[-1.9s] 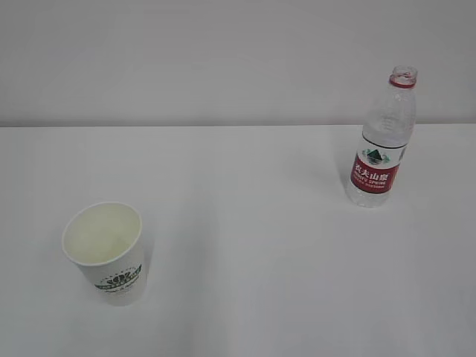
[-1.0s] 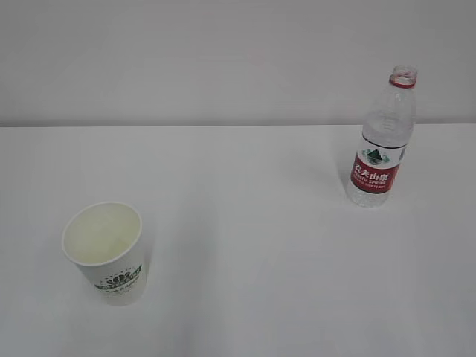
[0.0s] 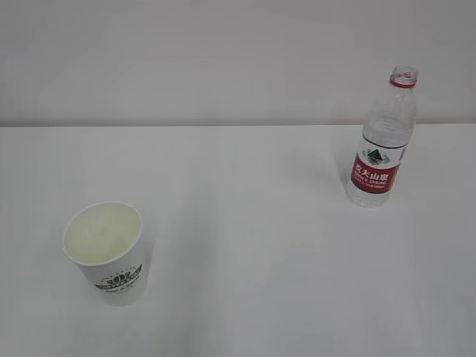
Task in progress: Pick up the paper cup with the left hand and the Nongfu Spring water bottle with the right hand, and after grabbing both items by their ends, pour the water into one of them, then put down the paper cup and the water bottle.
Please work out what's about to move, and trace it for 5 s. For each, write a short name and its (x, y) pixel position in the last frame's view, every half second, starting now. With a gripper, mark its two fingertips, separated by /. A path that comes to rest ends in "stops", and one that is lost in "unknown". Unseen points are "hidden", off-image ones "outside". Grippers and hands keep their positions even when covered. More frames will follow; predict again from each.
robot's right gripper: outside outside outside outside outside outside outside (473, 81)/outside (458, 137)/outside (455, 208)/outside (429, 249)/(470, 239)

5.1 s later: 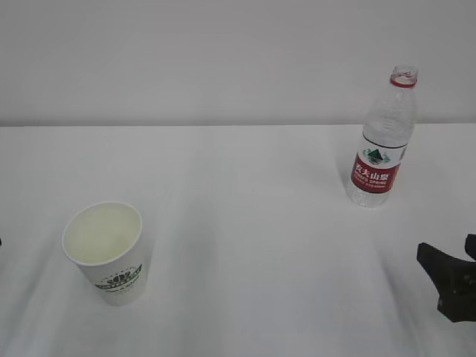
white paper cup: (107, 251) (107, 251) (107, 251) (107, 251) (107, 251) (107, 251) (107, 251) (107, 251) (107, 251) (108, 250) (120, 244)
robot's left gripper: outside (4, 256)/(32, 265) (26, 272)/(52, 286) (29, 269)/(55, 283) (27, 260)/(53, 274) (36, 285)/(61, 308) (47, 282)/(79, 311) (58, 284)/(89, 312) (67, 266)/(98, 295) (79, 270)/(107, 301) (91, 270)/(117, 301)
robot's right gripper: (423, 260)/(463, 249) (420, 262)/(460, 250) (420, 262)/(459, 250) (421, 261)/(460, 249) (409, 268)/(446, 252) (394, 280)/(429, 258) stops

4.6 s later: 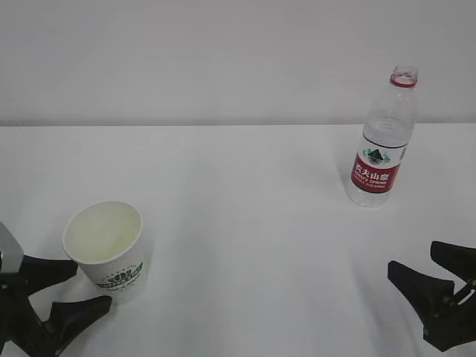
white paper cup: (108, 250) (122, 244) (136, 238) (158, 229) (159, 225) (160, 222) (159, 220) (157, 221) (145, 216) (133, 197) (120, 178)
robot's left gripper: (80, 273)/(107, 303) (92, 268)/(117, 299) (113, 254)/(135, 287) (143, 236)/(165, 269) (142, 238)/(166, 272) (155, 224)/(180, 254) (160, 225)/(180, 250) (158, 214)/(178, 240) (146, 228)/(167, 256) (127, 185)/(152, 212) (123, 177)/(149, 203)
robot's right gripper: (395, 279)/(430, 258) (395, 278)/(430, 258) (395, 278)/(430, 258) (395, 278)/(430, 258) (395, 278)/(430, 258) (395, 278)/(430, 258) (396, 277)/(431, 257) (398, 276)/(434, 256) (402, 272)/(439, 254) (404, 264)/(441, 247) (403, 227)/(448, 210)

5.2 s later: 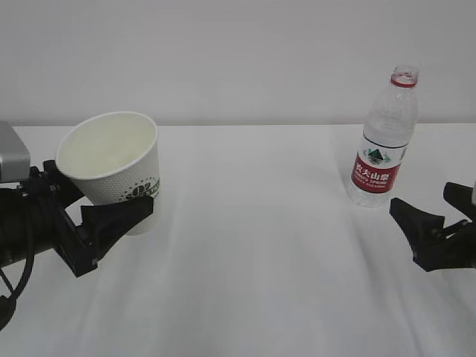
white paper cup: (115, 169) (115, 169) (115, 169) (115, 170) (115, 171) (115, 171) (115, 171) (118, 175) (121, 178) (128, 189) (146, 210)
clear water bottle with red label: (383, 142) (383, 142) (383, 142) (383, 142) (383, 142) (384, 141) (385, 141) (379, 142) (382, 126) (393, 111) (394, 102)
robot's left gripper: (124, 177)/(150, 203) (124, 177)/(150, 204) (124, 178)/(150, 205) (124, 179)/(150, 206) (124, 179)/(150, 206) (124, 179)/(150, 206) (124, 179)/(150, 206) (126, 180)/(150, 207) (134, 187)/(156, 216) (144, 197)/(162, 229) (163, 216)/(179, 254)
robot's right gripper: (396, 214)/(443, 197) (383, 200)/(428, 185) (373, 190)/(415, 177) (366, 180)/(406, 167) (357, 172)/(396, 160) (354, 166)/(390, 154) (356, 165)/(387, 155) (354, 166)/(384, 155) (353, 144)/(384, 130) (358, 143)/(390, 130) (358, 139)/(390, 123)

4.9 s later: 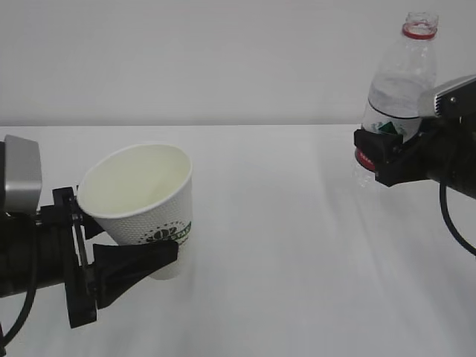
white paper cup: (141, 207) (172, 230) (199, 244) (225, 258) (251, 272) (261, 262) (273, 258) (293, 261) (312, 227) stops
clear water bottle with red label: (395, 103) (392, 96) (388, 99) (384, 101) (381, 104) (370, 110) (370, 97) (381, 67) (395, 41) (393, 24) (389, 16)
robot's left gripper: (157, 211)/(173, 248) (187, 234)/(201, 280) (189, 233)/(203, 280) (200, 218)/(214, 263) (255, 271)/(265, 331) (261, 274)/(273, 334) (274, 247)/(288, 304) (295, 277)/(307, 344) (311, 231)/(327, 292) (309, 235)/(324, 295) (308, 235)/(324, 295)
robot's right gripper: (359, 142)/(391, 126) (354, 138)/(382, 120) (349, 144)/(376, 126) (349, 145)/(375, 126) (347, 148)/(373, 128) (341, 157)/(365, 135) (335, 145)/(358, 118) (343, 128)/(367, 95) (356, 99)/(383, 59) (360, 70)/(385, 26) (362, 71)/(383, 22)

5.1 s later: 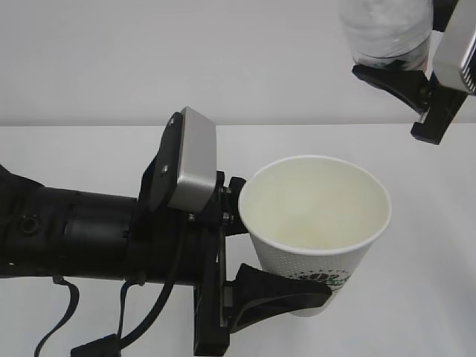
white paper cup: (312, 230) (312, 222) (311, 220) (311, 219) (311, 219) (311, 219) (311, 218) (310, 215) (309, 211) (309, 213) (310, 218)
clear water bottle with red label: (388, 17) (384, 24) (382, 31) (381, 38) (381, 46) (380, 52) (377, 57) (375, 60) stops
robot's left gripper: (308, 235)/(324, 295) (307, 228)/(325, 285) (307, 226)/(325, 283) (307, 225)/(325, 282) (307, 225)/(325, 281) (307, 225)/(325, 281) (307, 225)/(325, 281) (306, 218)/(325, 271) (306, 218)/(325, 271) (306, 218)/(325, 271) (306, 226)/(323, 281)
robot's right gripper: (362, 72)/(383, 22) (364, 73)/(381, 21) (365, 73)/(380, 20) (366, 73)/(379, 20) (367, 73)/(378, 20) (368, 73)/(377, 20) (368, 72)/(375, 19) (365, 70)/(371, 16) stops

